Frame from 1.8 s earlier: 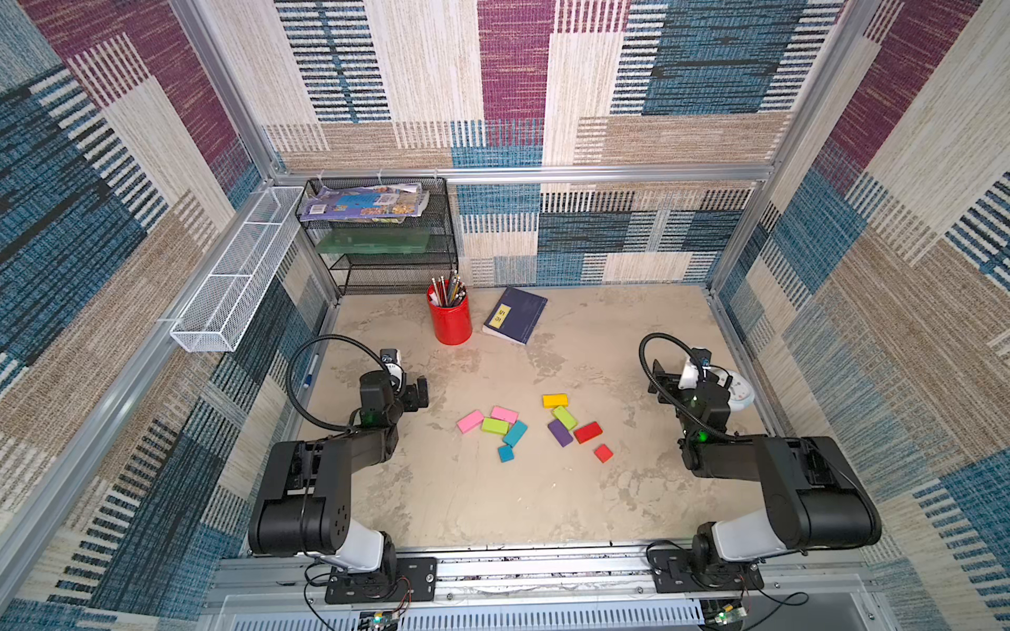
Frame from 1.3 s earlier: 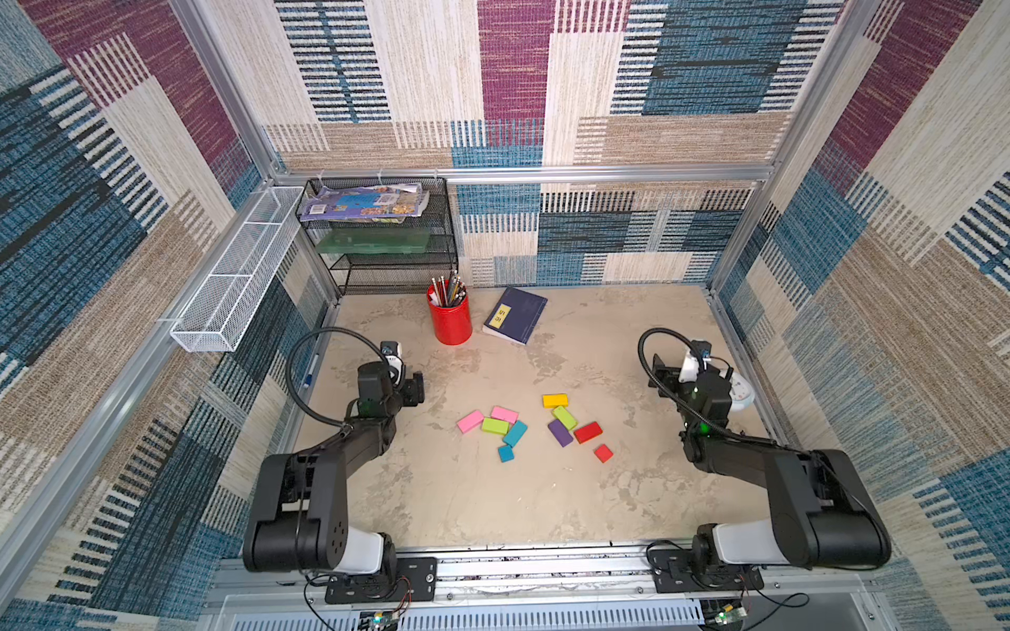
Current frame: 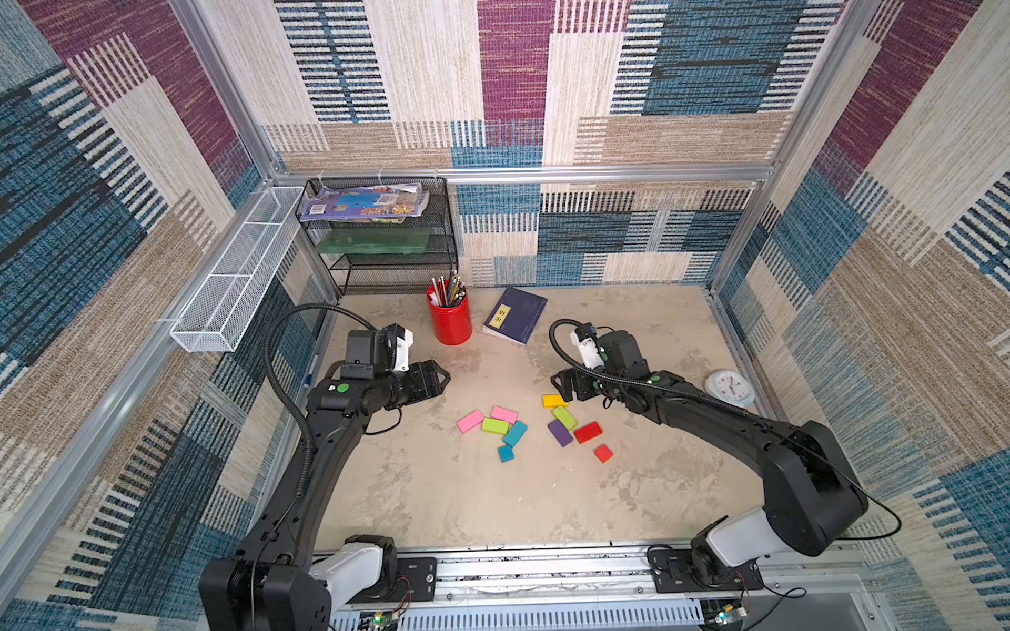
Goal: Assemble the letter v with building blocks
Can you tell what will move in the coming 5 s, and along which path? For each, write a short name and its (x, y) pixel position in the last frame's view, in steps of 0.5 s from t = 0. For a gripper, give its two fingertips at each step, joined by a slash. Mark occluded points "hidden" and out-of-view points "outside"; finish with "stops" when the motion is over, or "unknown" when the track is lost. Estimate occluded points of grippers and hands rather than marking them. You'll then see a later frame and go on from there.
robot's left gripper: (423, 386)/(450, 377) (443, 408)/(465, 398) (459, 419)/(480, 410) (459, 424)/(481, 414) (460, 428)/(482, 417) (461, 432)/(481, 422) (447, 428)/(468, 416) (440, 428)/(460, 415) stops
robot's right gripper: (551, 379)/(582, 368) (519, 403)/(539, 388) (506, 420)/(521, 405) (511, 423)/(524, 409) (510, 425)/(524, 411) (504, 424)/(515, 411) (501, 416)/(507, 409) (491, 404)/(498, 397) (484, 399)/(490, 392) (481, 394)/(488, 387) (476, 378)/(492, 366)

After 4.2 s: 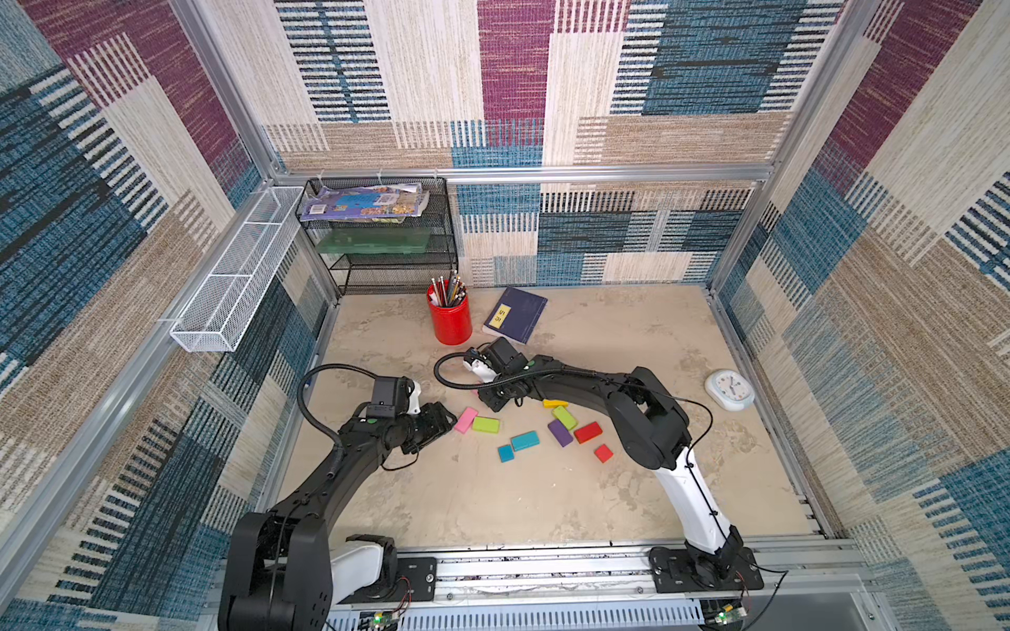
lime green block: (486, 424) (486, 424) (486, 424) (486, 424) hidden hidden (483, 421) (492, 411) (500, 402) stops
robot's left gripper: (435, 433)/(455, 419) (436, 435)/(456, 421) (436, 425)/(457, 412) (443, 421)/(462, 410) (443, 427)/(462, 414) (443, 428)/(462, 415) (443, 430)/(462, 416) (444, 428)/(463, 415) (455, 426)/(473, 415) (461, 427)/(480, 415) (460, 428)/(481, 414)
robot's right gripper: (481, 396)/(488, 389) (478, 395)/(490, 385) (489, 392)/(504, 378) (486, 423)/(499, 406) (481, 431)/(493, 413) (481, 434)/(493, 416) (485, 433)/(492, 422) (498, 428)/(504, 418) (506, 411)/(513, 403) stops

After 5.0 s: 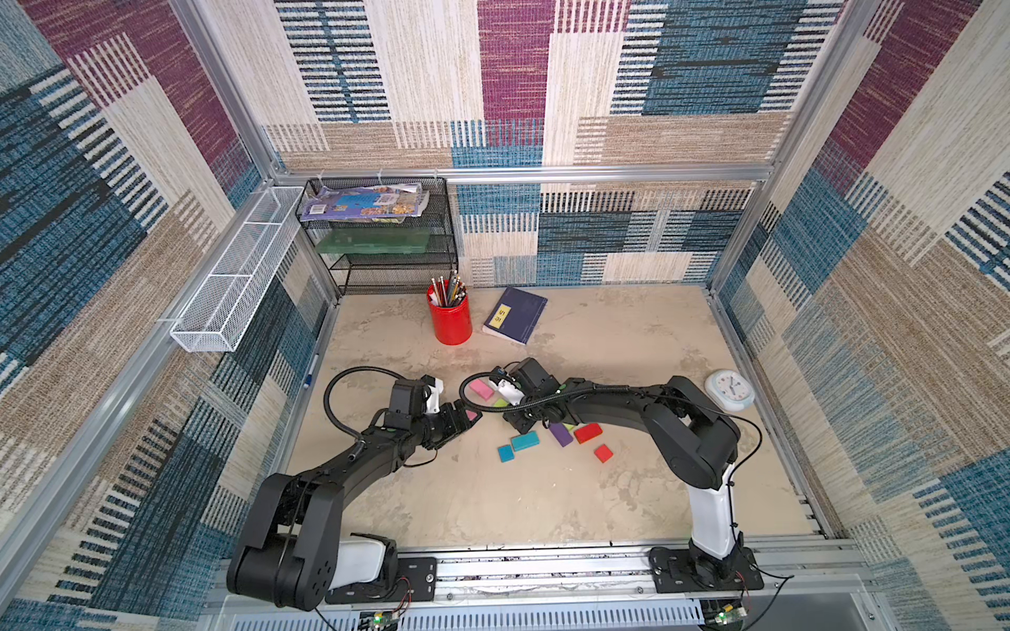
robot's left gripper: (460, 428)/(481, 414) (461, 429)/(481, 415) (475, 421)/(485, 415) (487, 425)/(489, 424) (488, 417)/(488, 417) (491, 411)/(492, 410) (490, 410)/(491, 410) (490, 409)/(491, 409) (484, 407)/(485, 406) (429, 438)/(461, 423) (427, 456)/(458, 439)
robot's right gripper: (505, 416)/(512, 408) (500, 412)/(508, 404) (514, 389)/(529, 379) (517, 412)/(517, 411) (516, 420)/(517, 419) (512, 416)/(513, 416) (511, 414)/(511, 414) (509, 413)/(509, 412) (508, 416)/(514, 414) (499, 442)/(519, 416) (494, 468)/(513, 436)

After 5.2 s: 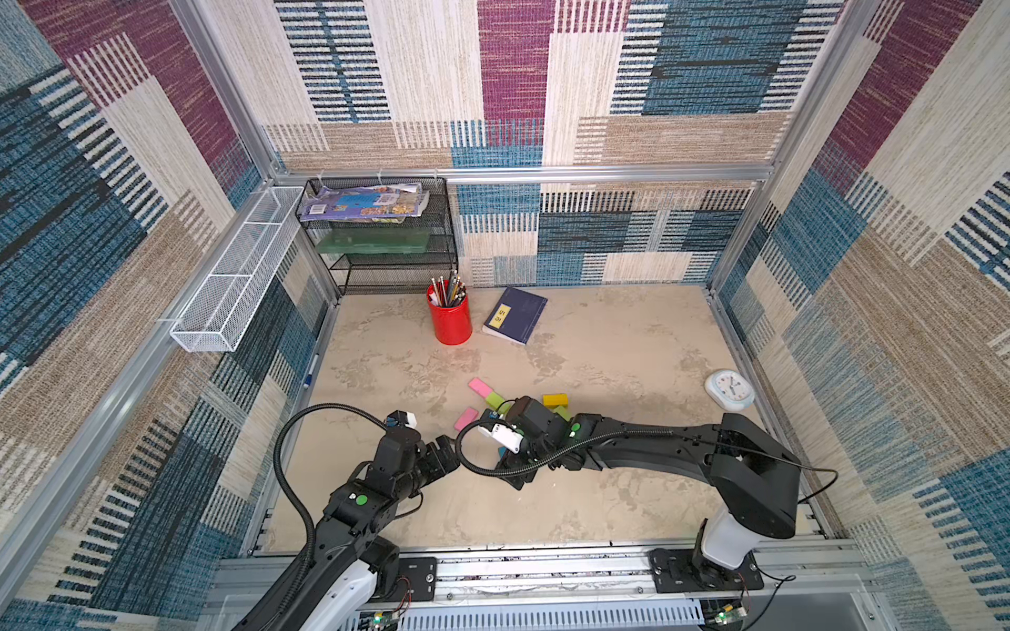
robot's left gripper: (429, 461)/(459, 444) (430, 466)/(461, 449) (437, 461)/(467, 444) (437, 462)/(467, 445) (438, 460)/(468, 443) (441, 456)/(471, 439) (444, 450)/(474, 434) (443, 447)/(473, 431) (453, 445)/(480, 431) (468, 434)/(492, 422) (467, 441)/(491, 429)
robot's right gripper: (495, 472)/(512, 440) (494, 476)/(512, 446) (495, 474)/(515, 446) (490, 469)/(509, 443) (491, 465)/(509, 442) (495, 465)/(512, 443) (501, 459)/(514, 445) (508, 454)/(515, 446) (526, 416)/(534, 409) (526, 416)/(534, 410) (521, 425)/(528, 418)

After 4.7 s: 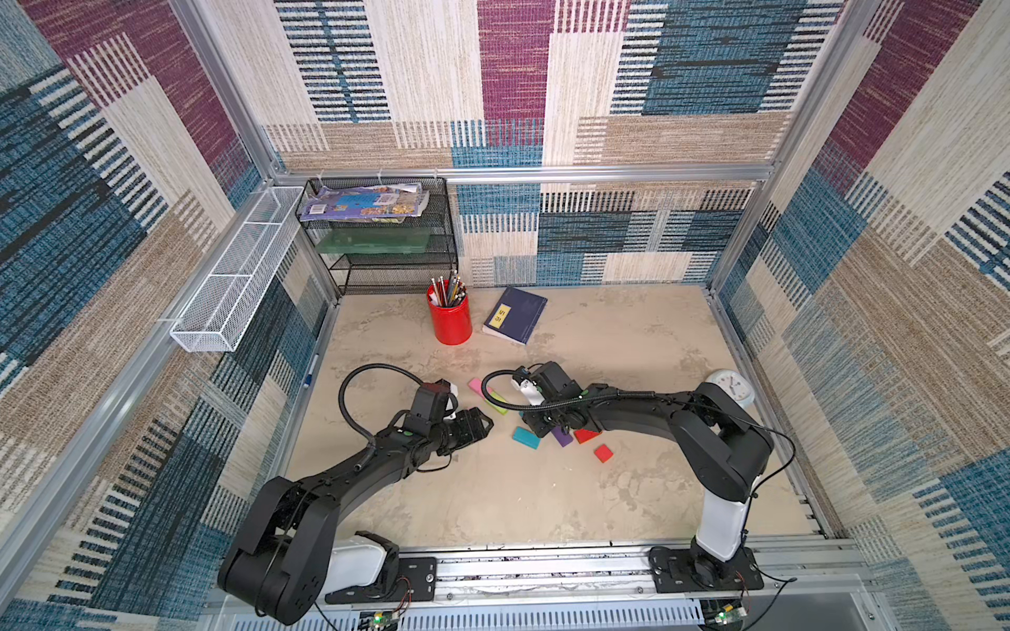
robot's left gripper: (468, 434)/(492, 423) (467, 443)/(490, 431) (476, 438)/(493, 429) (484, 437)/(496, 432) (493, 436)/(499, 433) (501, 438)/(502, 437) (501, 434)/(502, 434) (502, 430)/(502, 429) (505, 425)/(505, 424) stops

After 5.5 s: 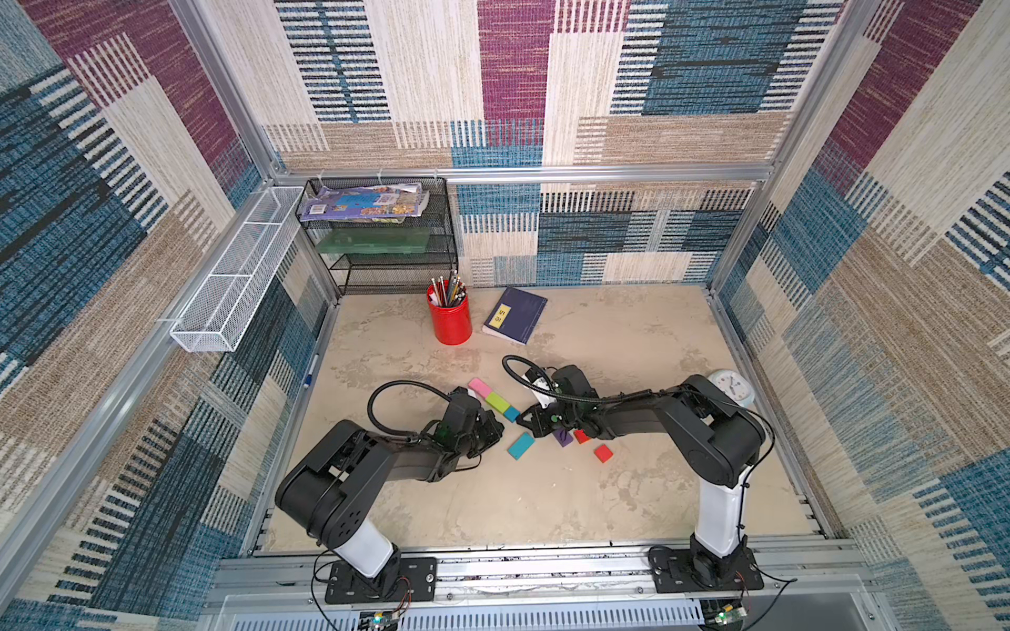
robot's left gripper: (502, 427)/(502, 426) (454, 418)/(477, 408) (441, 446)/(468, 433) (446, 454)/(473, 441) (444, 463)/(471, 450) (441, 466)/(468, 451) (444, 464)/(470, 449) (447, 460)/(473, 446) stops
robot's right gripper: (519, 420)/(519, 420) (515, 432)/(538, 413) (516, 452)/(541, 426) (514, 457)/(539, 431) (512, 458)/(537, 430) (509, 461)/(534, 431) (508, 468)/(533, 437) (503, 467)/(526, 437) (506, 467)/(529, 438) stops

